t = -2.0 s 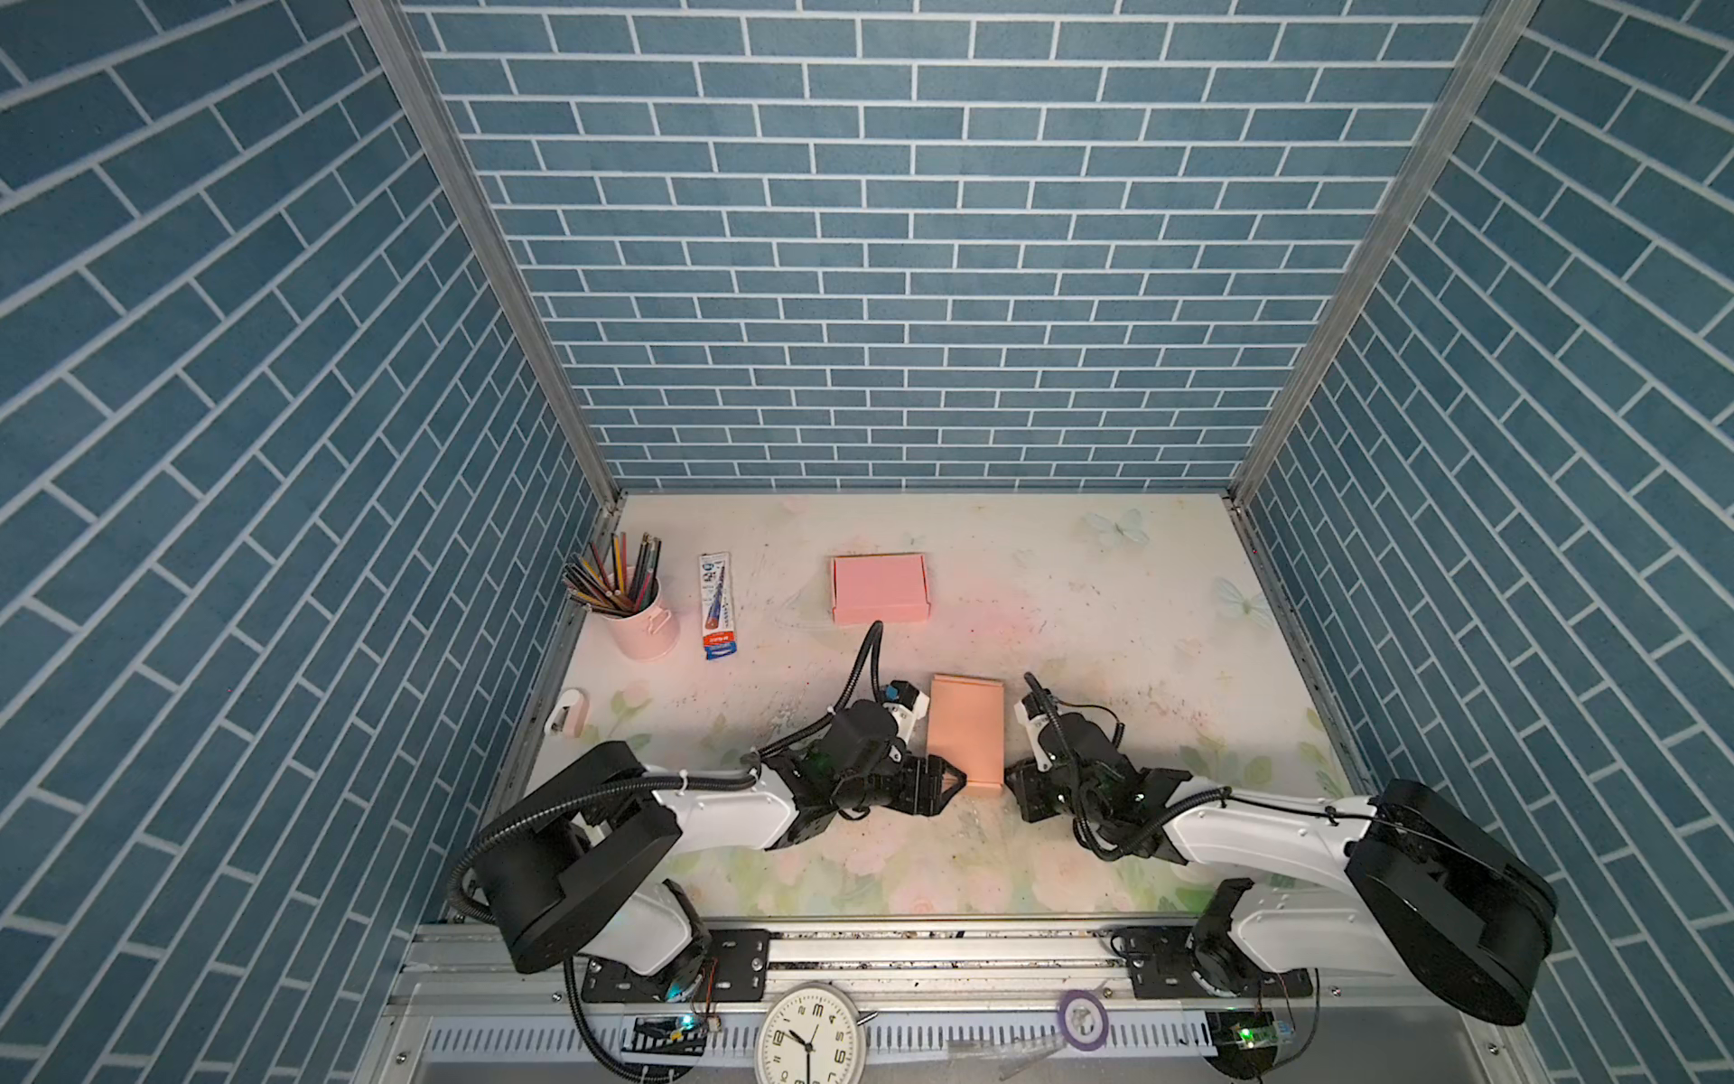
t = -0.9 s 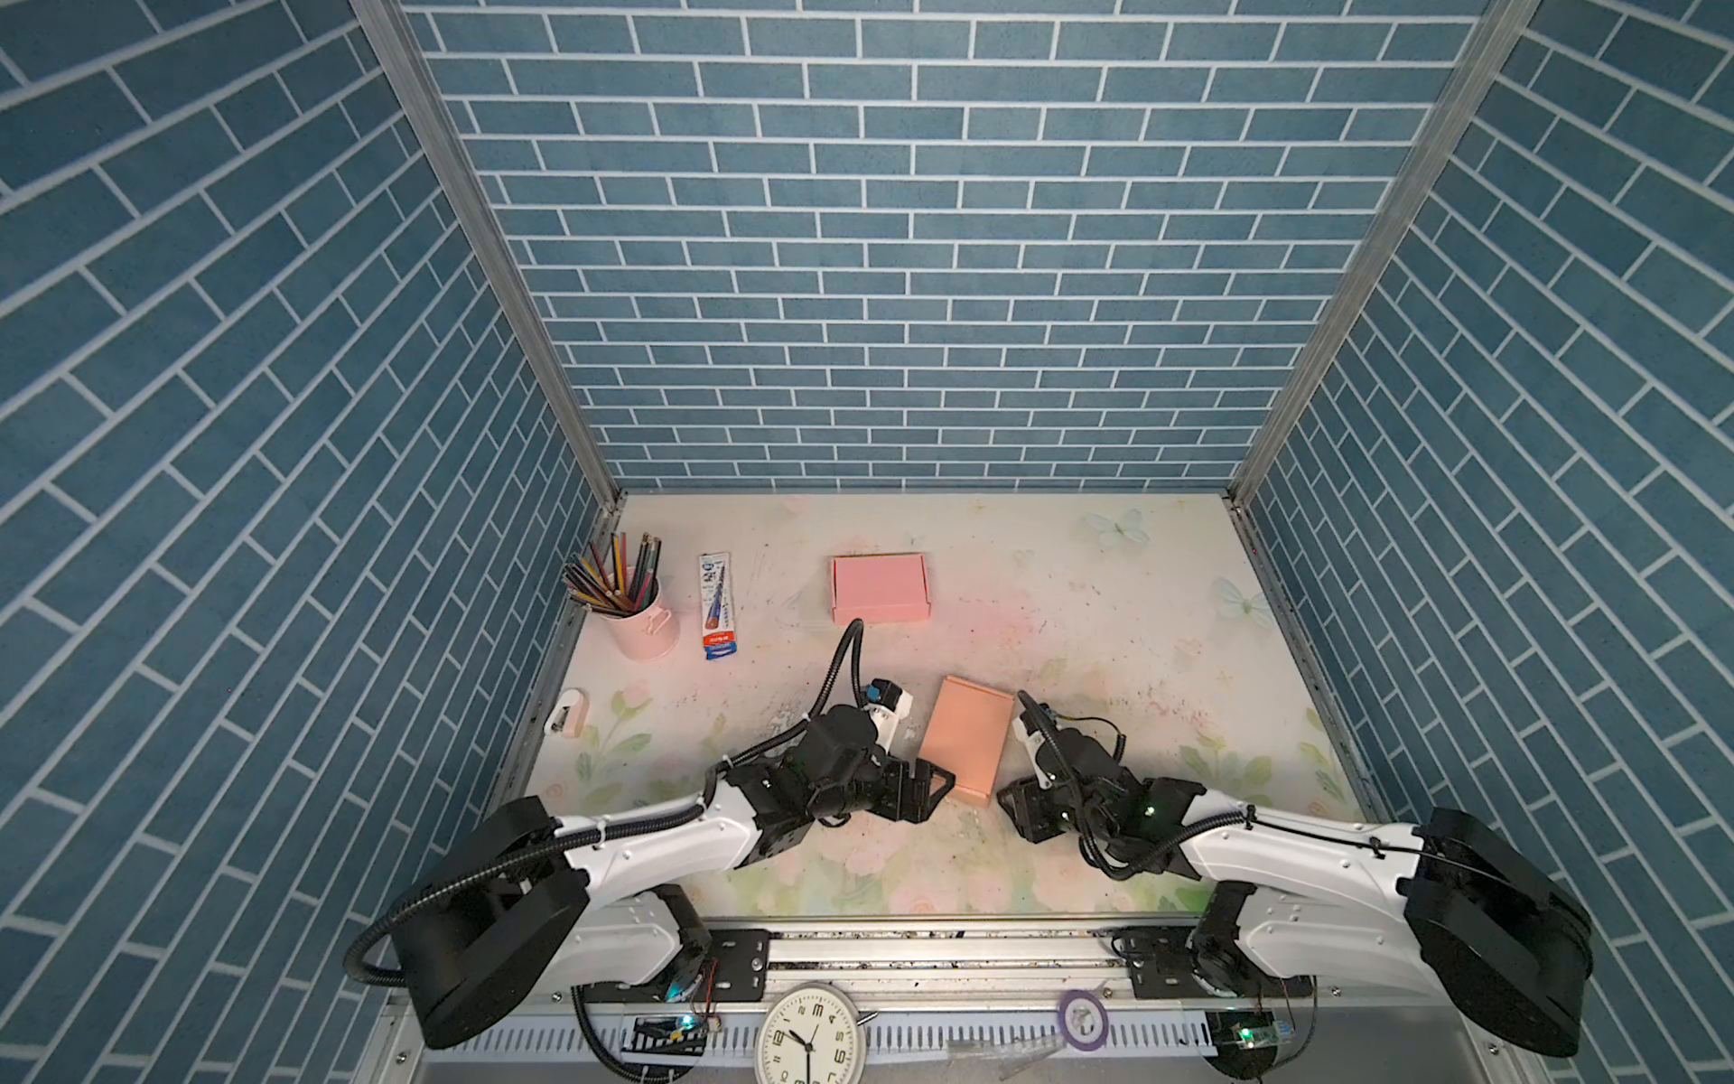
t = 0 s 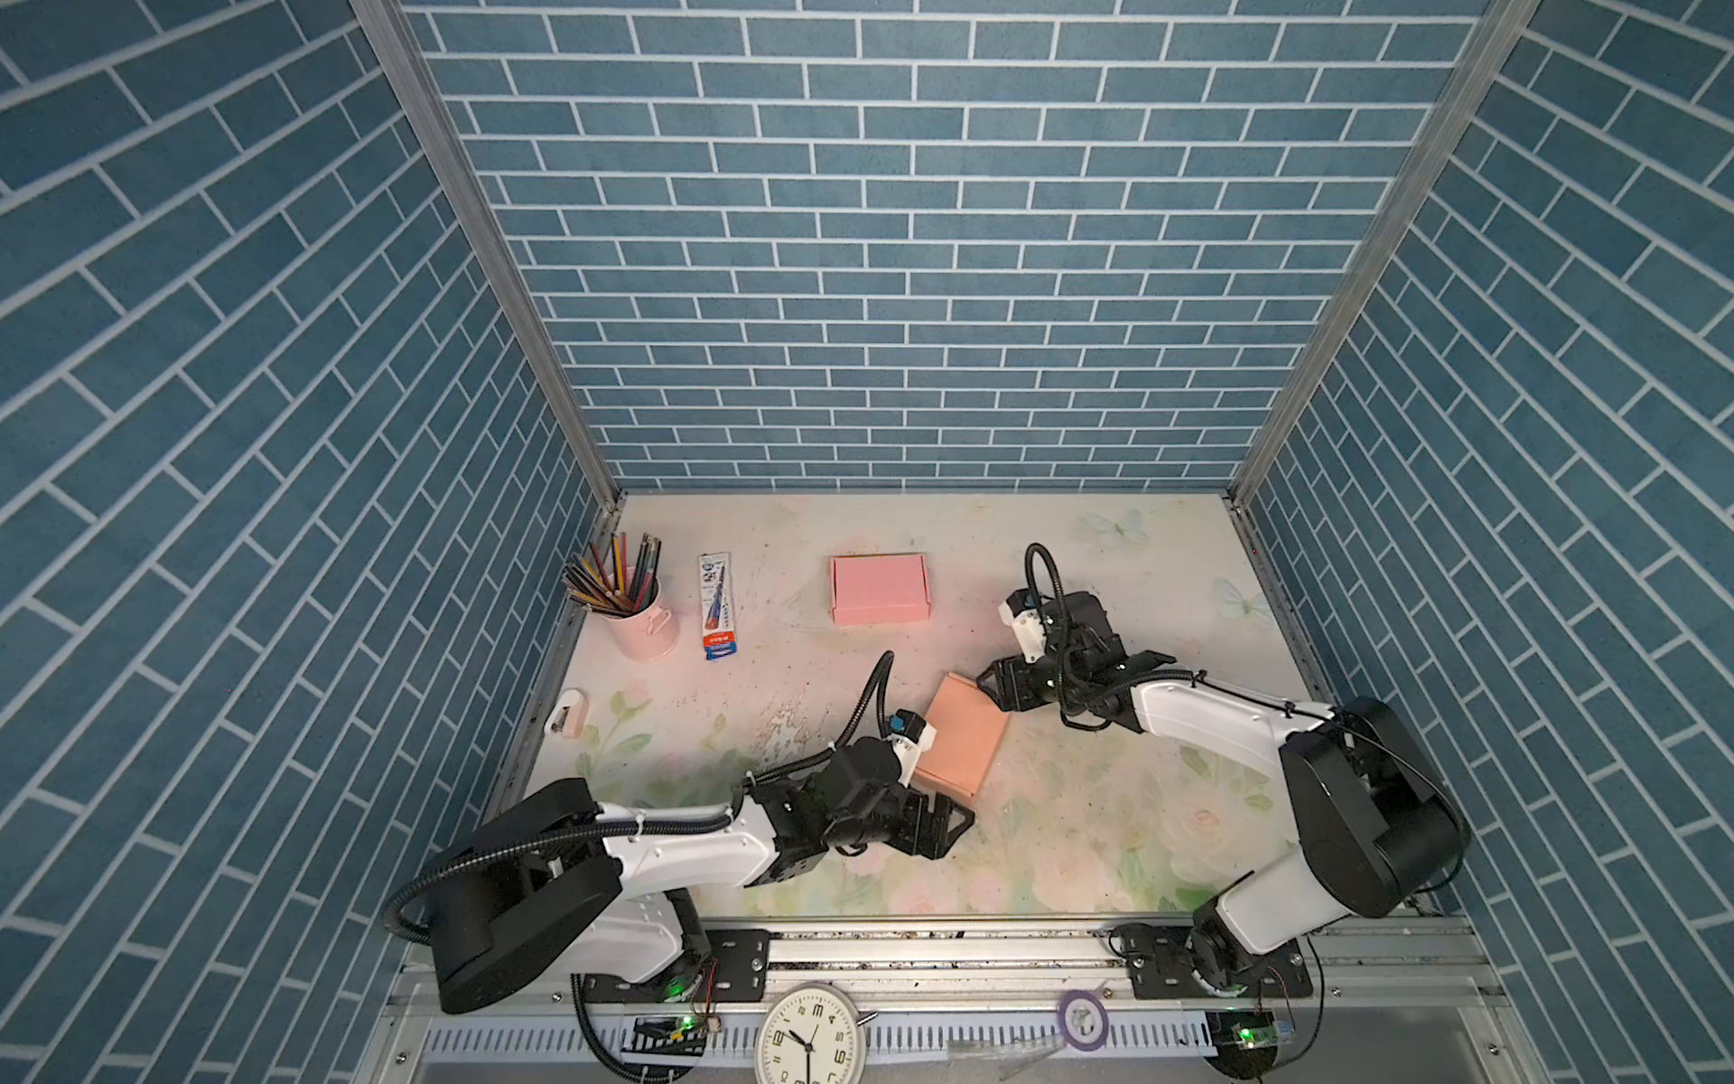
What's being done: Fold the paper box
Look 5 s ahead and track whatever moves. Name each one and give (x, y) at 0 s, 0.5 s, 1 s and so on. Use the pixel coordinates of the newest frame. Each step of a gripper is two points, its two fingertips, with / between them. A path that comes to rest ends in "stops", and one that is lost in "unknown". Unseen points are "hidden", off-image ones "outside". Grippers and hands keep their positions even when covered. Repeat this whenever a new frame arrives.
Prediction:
orange paper box: (959, 737) (959, 734) (965, 718) (984, 705) (1003, 684) (1012, 653) (1019, 629) (1026, 609) (1032, 592) stops
robot's left gripper: (925, 800)/(972, 819) (923, 782)/(968, 795) (927, 761)/(970, 771) (936, 735)/(973, 743) (954, 692)/(992, 700) (962, 650)/(998, 656) (970, 619)/(1005, 625) (981, 603)/(1017, 610) (984, 590)/(1020, 596) stops
robot's right gripper: (980, 681)/(1011, 673) (974, 683)/(998, 677) (984, 691)/(1002, 686) (1009, 690)/(1027, 687) (1033, 676)/(1052, 676) (1038, 650)/(1056, 652) (1043, 623)/(1061, 625) (1053, 599)/(1070, 602) (1054, 582)/(1071, 586) (1054, 573)/(1070, 576) (1050, 568)/(1069, 573)

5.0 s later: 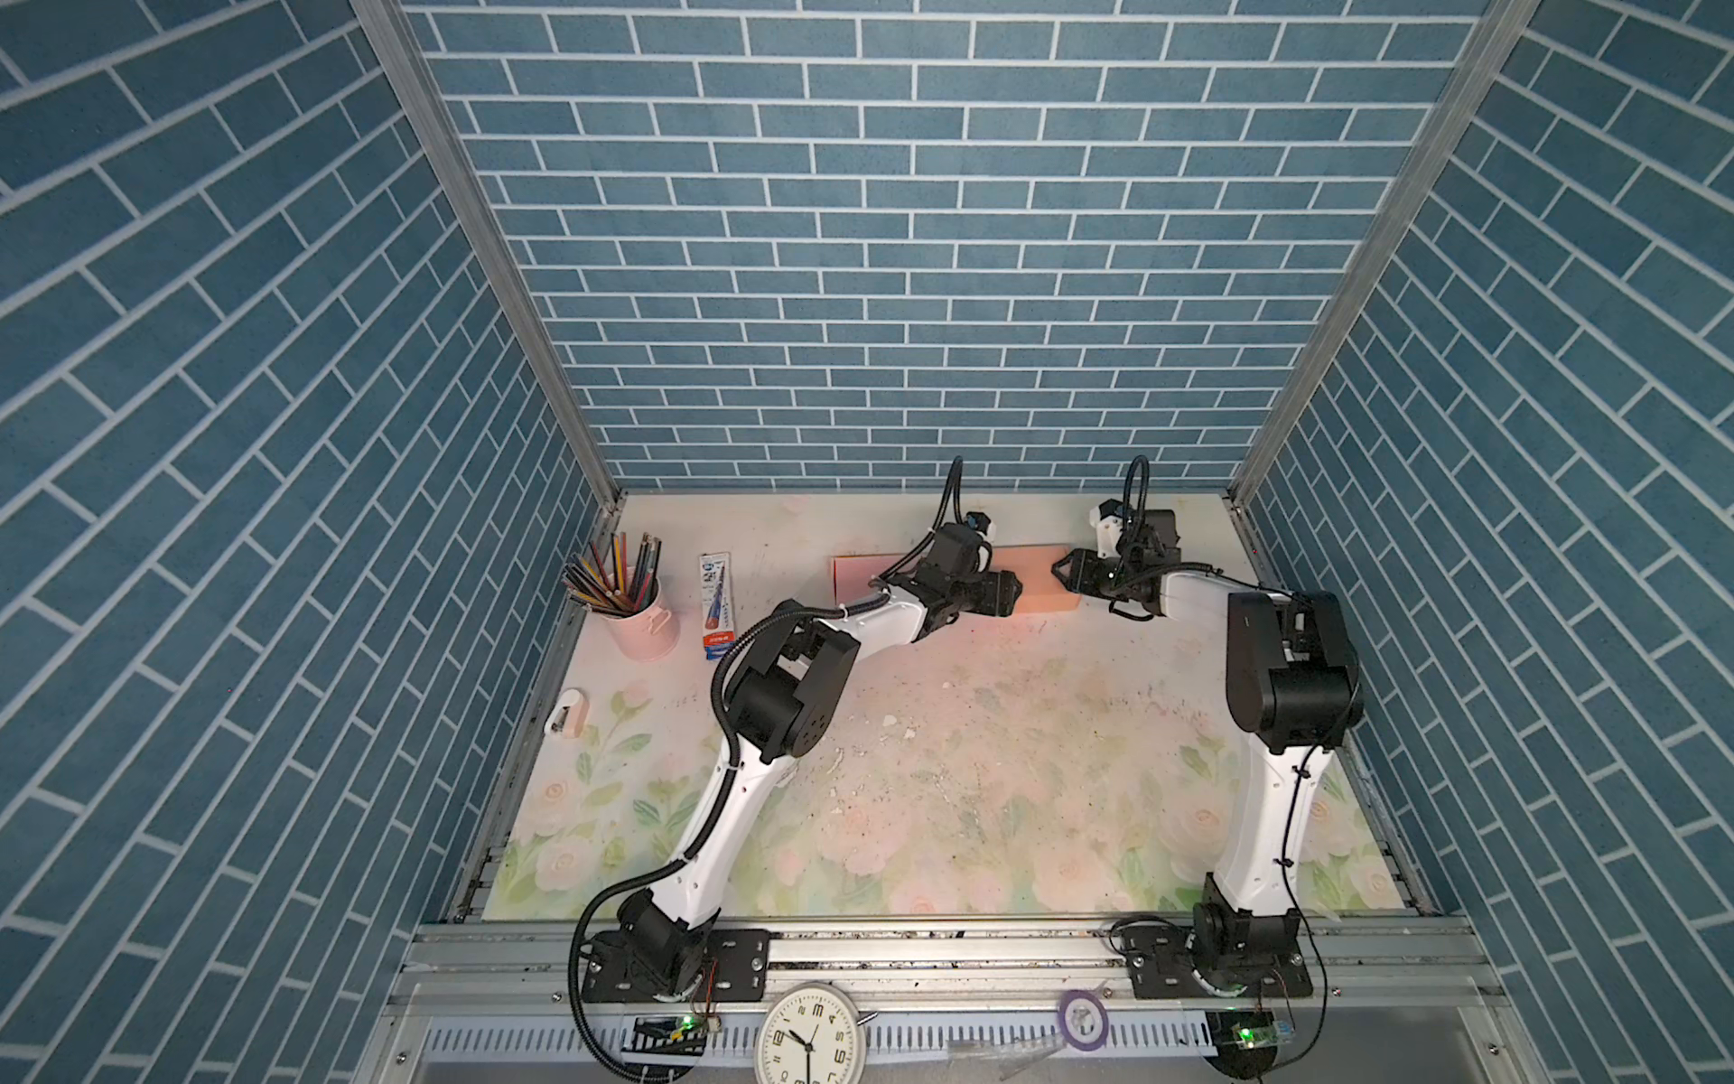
robot's left gripper: (984, 581)/(1022, 587) (981, 588)/(1026, 595) (982, 585)/(1027, 593) (954, 594)/(1002, 607) (879, 624)/(933, 643) (794, 656)/(855, 664) (719, 677)/(787, 677) (674, 699)/(743, 691) (665, 716)/(733, 705) (662, 701)/(729, 692) (647, 691)/(713, 678)
robot's right gripper: (1050, 568)/(1069, 573) (1040, 576)/(1069, 583) (1040, 573)/(1078, 581) (1057, 577)/(1099, 583) (1093, 621)/(1149, 616) (1144, 661)/(1214, 660) (1162, 674)/(1235, 681) (1151, 697)/(1223, 703) (1149, 698)/(1220, 703) (1148, 694)/(1220, 699) (1156, 682)/(1225, 690)

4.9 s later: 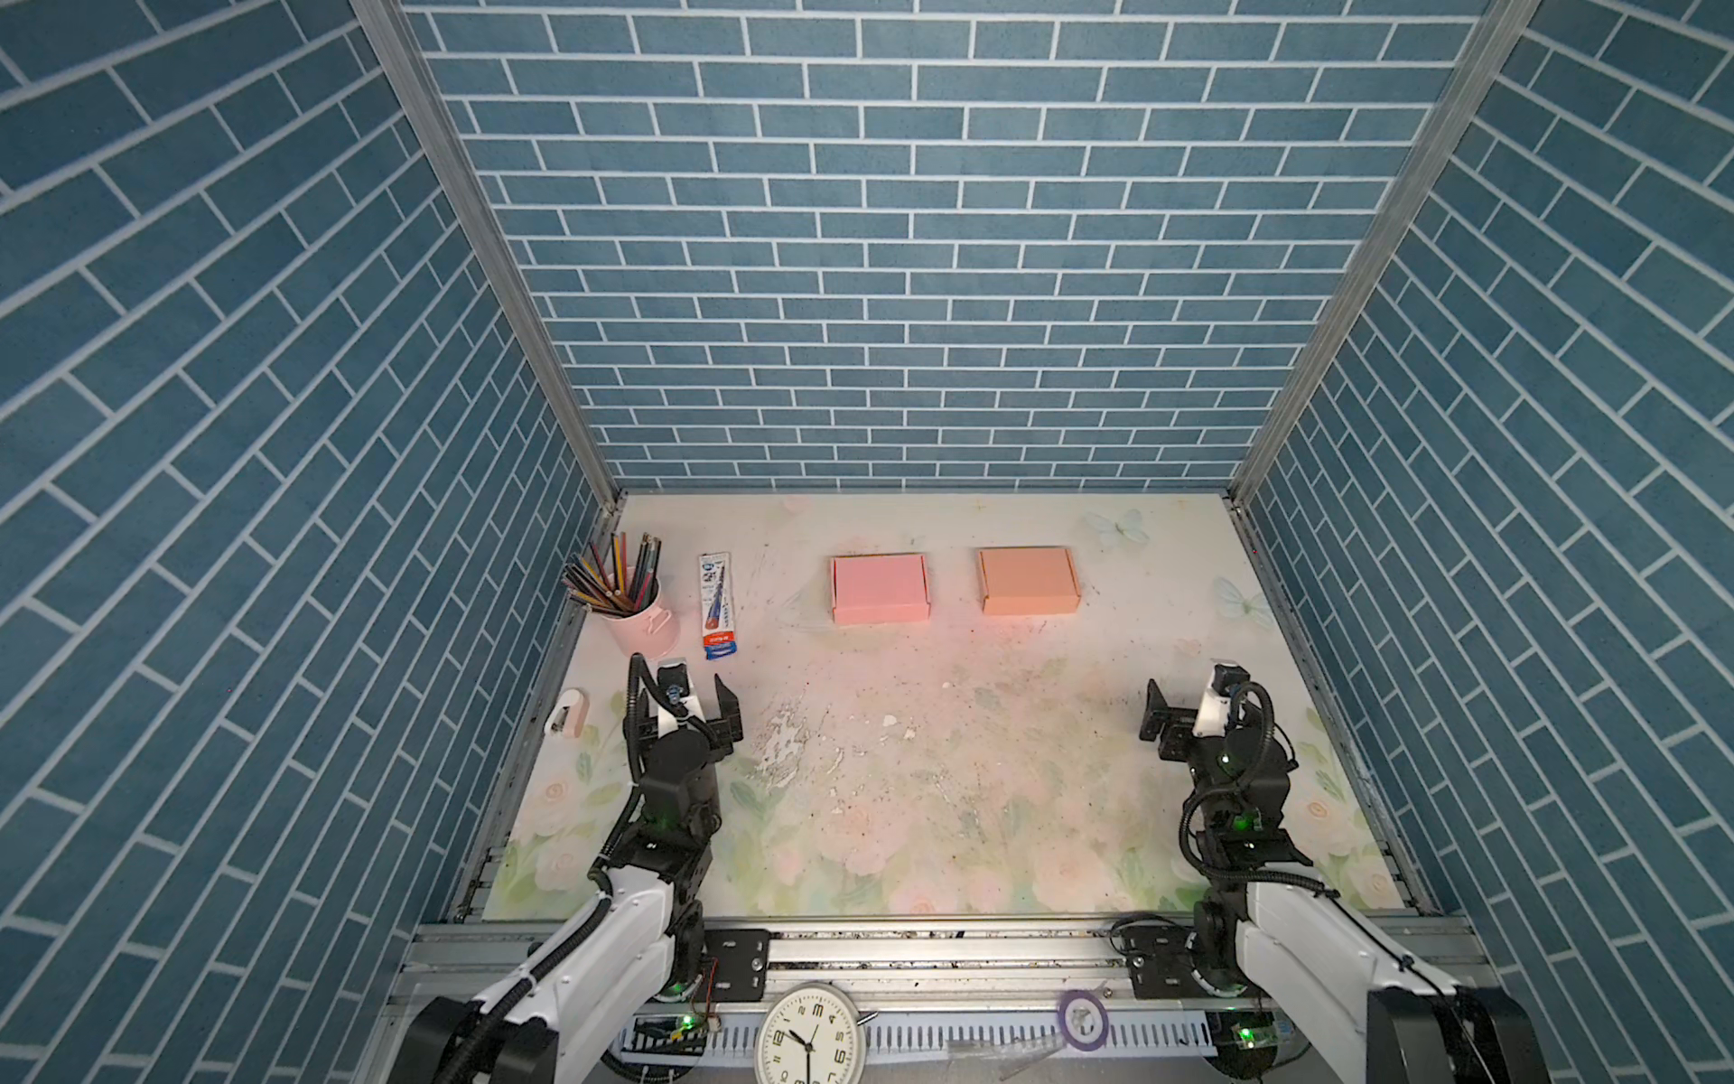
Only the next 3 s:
robot's left gripper: (649, 691)/(715, 679) (652, 672)/(715, 659) (656, 649)/(717, 637) (659, 634)/(720, 623) stops
robot's right gripper: (1154, 683)/(1225, 691) (1160, 656)/(1229, 665) (1162, 646)/(1228, 656) stops

